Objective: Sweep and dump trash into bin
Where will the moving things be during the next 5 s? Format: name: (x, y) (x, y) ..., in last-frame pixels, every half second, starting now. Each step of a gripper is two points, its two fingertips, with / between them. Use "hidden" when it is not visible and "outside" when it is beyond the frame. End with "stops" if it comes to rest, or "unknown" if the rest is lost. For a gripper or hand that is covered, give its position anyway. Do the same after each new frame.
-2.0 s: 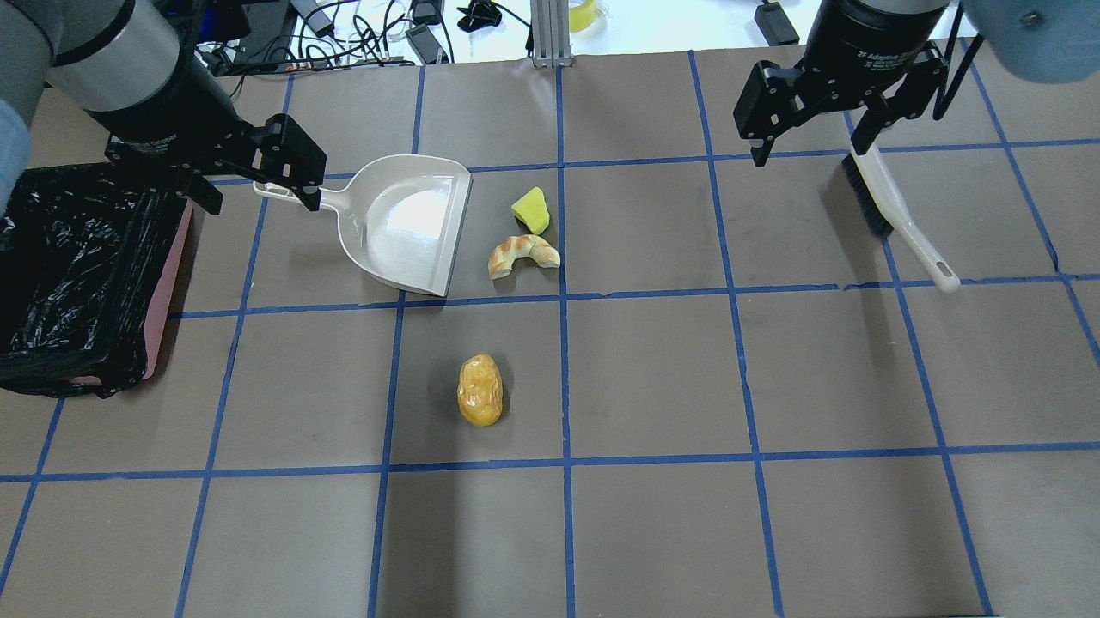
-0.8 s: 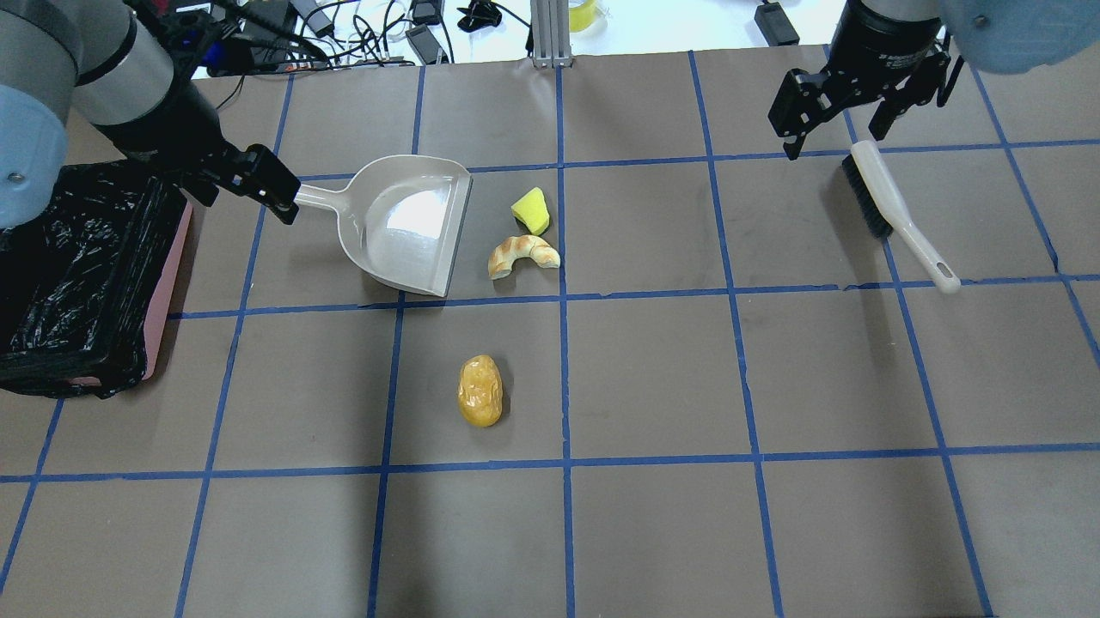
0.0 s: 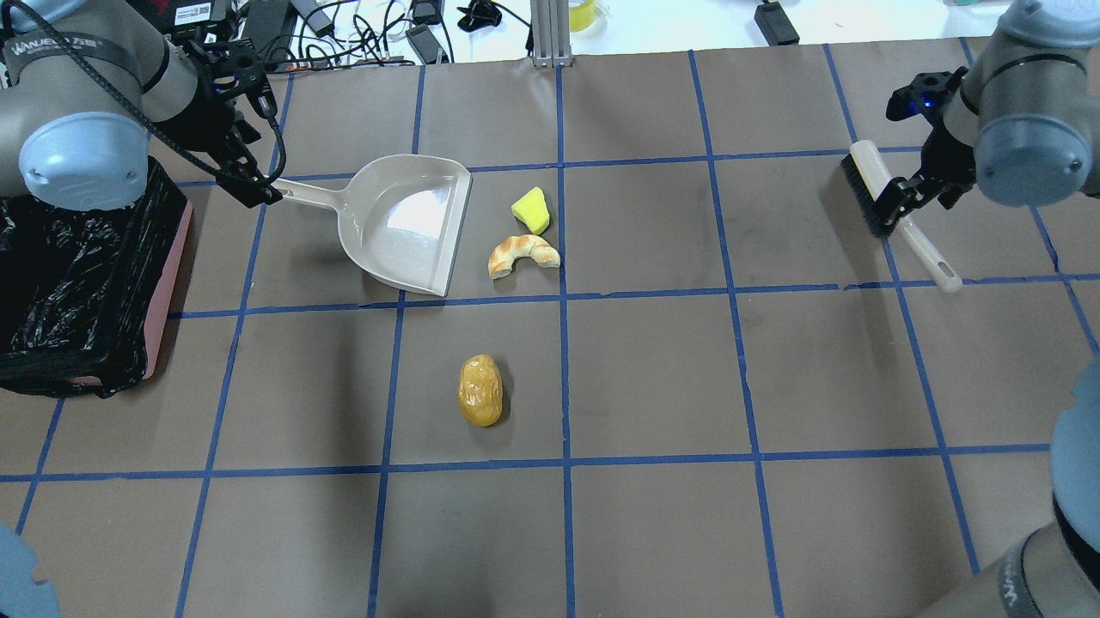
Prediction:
beige dustpan: (395, 220) (395, 220) (395, 220) (396, 215) (396, 205) (397, 196) (402, 199) (402, 223) stops
white hand brush with black bristles: (894, 208) (894, 208) (894, 208) (894, 203) (896, 193) (897, 184) (818, 191) (707, 238) (565, 281) (488, 282) (422, 263)
croissant: (522, 254) (522, 254) (522, 254) (522, 254) (522, 254) (522, 254) (522, 254) (522, 254) (521, 254) (454, 250) (396, 236)
robot's left gripper: (257, 145)/(277, 200) (274, 140)/(281, 197) (282, 154)/(284, 208) (292, 164)/(291, 215) (294, 176)/(296, 218) (299, 193)/(301, 213) (303, 196)/(303, 215) (300, 220)/(299, 239) stops
robot's right gripper: (885, 226)/(942, 204) (899, 251)/(952, 231) (905, 263)/(949, 247) (910, 266)/(941, 255) (918, 261)/(935, 256) (926, 241)/(944, 235) (833, 246)/(853, 240) (665, 298)/(685, 297) (561, 332)/(580, 332) (478, 329)/(496, 329) (413, 311)/(432, 311)

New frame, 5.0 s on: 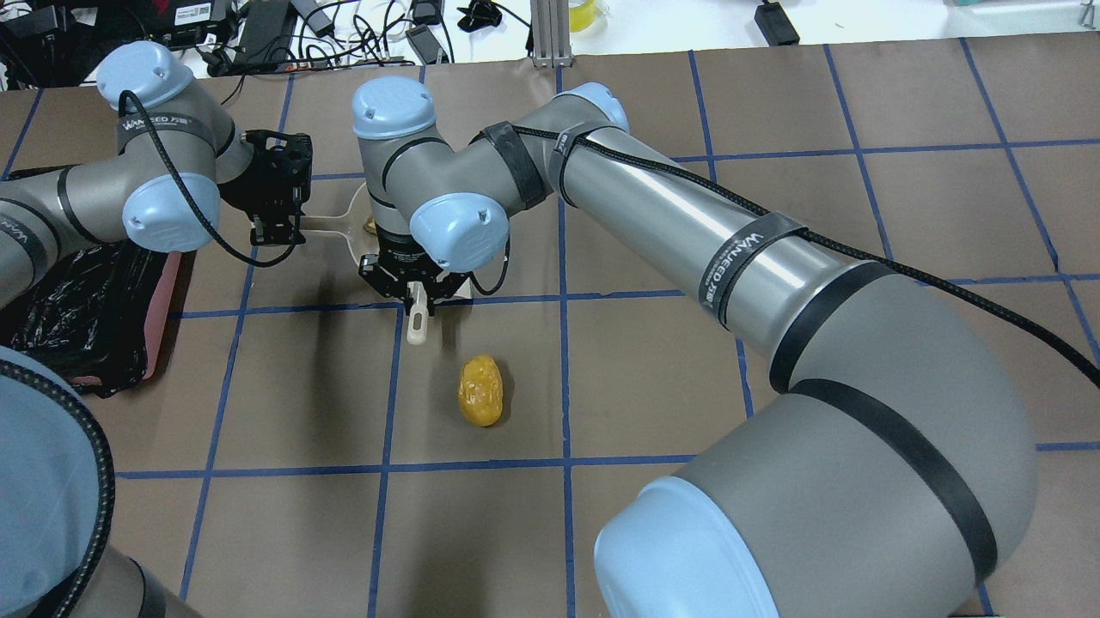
beige dustpan: (402, 232) (402, 232) (402, 232) (402, 233) (399, 239) (391, 250) (377, 276) (372, 345) (378, 377) stops
white hand brush with black bristles: (419, 263) (449, 241) (497, 210) (493, 214) (457, 233) (486, 210) (573, 174) (626, 247) (580, 358) (522, 395) (463, 433)
croissant: (394, 235) (398, 235) (399, 235) (399, 235) (396, 241) (390, 250) (377, 278) (372, 346) (378, 377) (374, 380) (371, 383)
yellow sponge piece: hidden hidden (459, 196) (457, 196) (428, 210) (420, 224) (408, 253) (407, 318) (411, 347) hidden hidden
robot's left gripper: (302, 224)/(301, 243) (302, 223)/(301, 242) (302, 224)/(301, 243) (302, 225)/(301, 244) (299, 229)/(298, 248) (292, 237)/(290, 257) (268, 272)/(264, 292) (266, 337)/(262, 359) (264, 372)/(261, 395) stops
robot's right gripper: (413, 311)/(431, 311) (437, 301)/(457, 302) (500, 266)/(519, 262) (502, 264)/(519, 260) (460, 286)/(478, 284) (492, 256)/(511, 255) (578, 221)/(598, 222) (630, 291)/(651, 293) (555, 426)/(576, 429) (468, 499)/(488, 502) (428, 480)/(448, 481)

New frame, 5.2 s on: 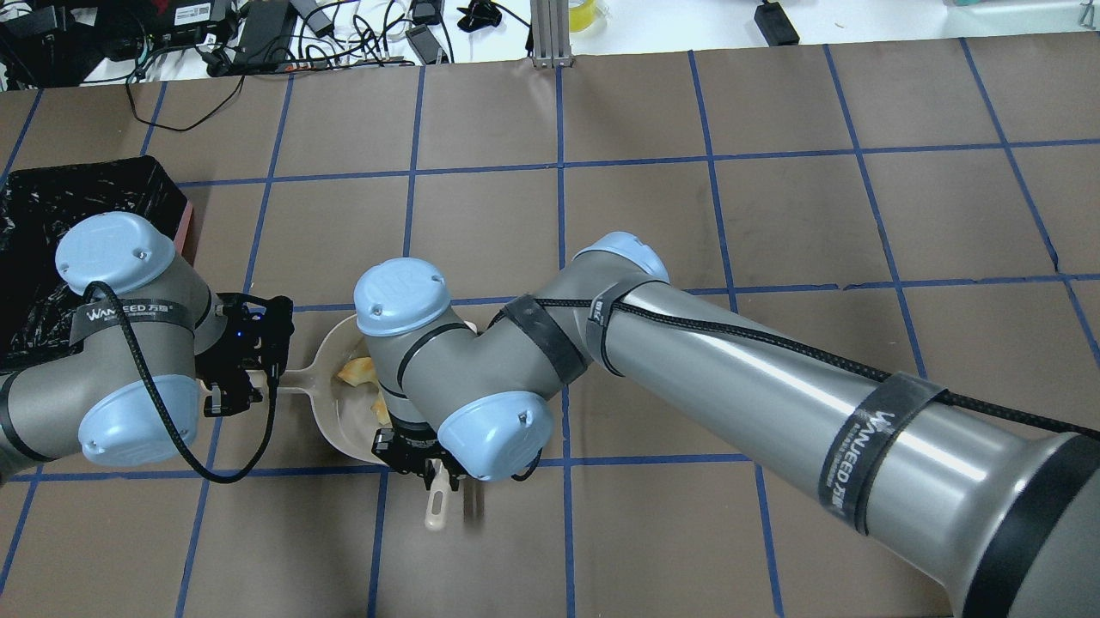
beige dustpan: (375, 386) (368, 371) (361, 356) (325, 318) (252, 258) (102, 205) (68, 241) (35, 277) (3, 314) (0, 268) (1, 250)
white hand brush with black bristles: (445, 445) (511, 371) (577, 298) (686, 233) (830, 183) (879, 189) (881, 195) (882, 201) stops
croissant: (369, 385) (360, 378) (350, 372) (315, 342) (246, 287) (109, 239) hidden hidden hidden (91, 309) (91, 309)
yellow sponge piece: hidden hidden hidden (319, 289) (243, 233) (87, 190) hidden hidden hidden (22, 249) (43, 260)
golden potato: hidden hidden hidden (357, 306) (285, 245) (133, 186) (99, 215) (67, 245) (35, 276) hidden hidden
robot's left gripper: (258, 374)/(255, 397) (252, 368)/(250, 391) (253, 362)/(252, 385) (225, 329)/(226, 351) (129, 289)/(135, 311) outside outside outside outside outside outside
robot's right gripper: (413, 473)/(434, 474) (431, 447)/(451, 447) (510, 377)/(531, 376) (693, 262)/(714, 261) (836, 243)/(856, 242) (889, 246)/(909, 243) (895, 254)/(914, 252) (889, 258)/(917, 254) (879, 235)/(932, 228) (901, 155)/(979, 145) (853, 143)/(946, 133)

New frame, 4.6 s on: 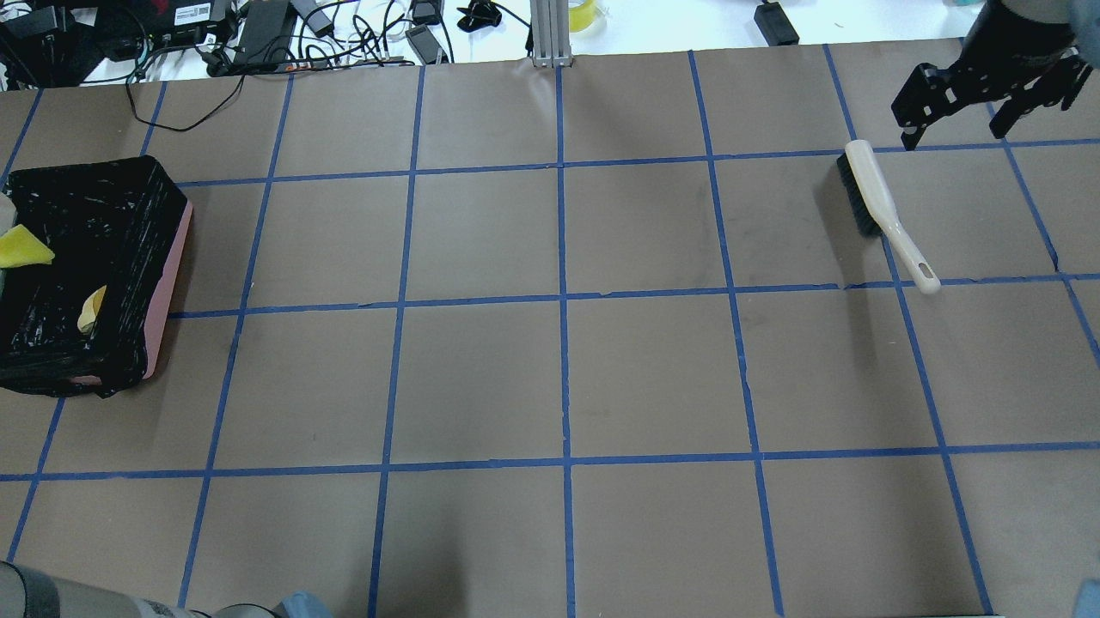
beige dustpan: (0, 258) (2, 249) (7, 237) (81, 163) (182, 129) (329, 146) (365, 184) (389, 213) (391, 219) (393, 225) (394, 228)
yellow sponge piece: (22, 249) (48, 263) (72, 276) stops
robot's left gripper: outside outside outside outside (86, 94)/(85, 120) (221, 144)/(220, 166) (279, 175)/(278, 195) (293, 199)/(290, 217) (299, 202)/(296, 224) (302, 151)/(307, 205) (301, 131)/(328, 180)
robot's right gripper: (906, 145)/(988, 134) (830, 146)/(925, 137) (761, 200)/(858, 193) (745, 207)/(842, 200) stops

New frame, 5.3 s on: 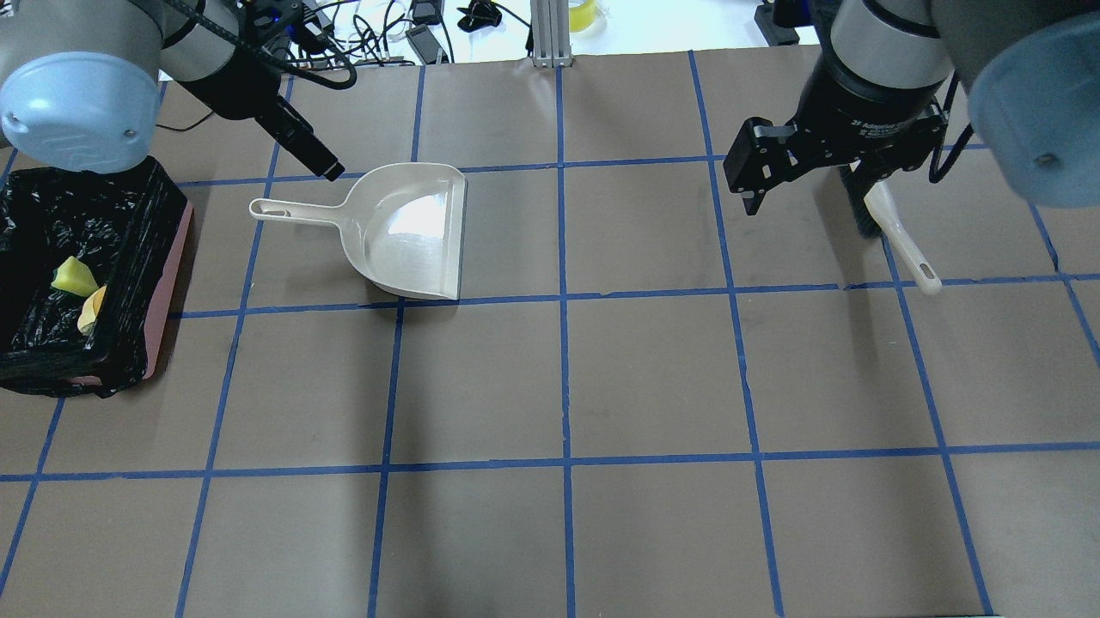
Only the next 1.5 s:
robot's left gripper: (296, 132)/(338, 175) (272, 149)/(337, 177) (256, 161)/(330, 178) (237, 171)/(313, 188)

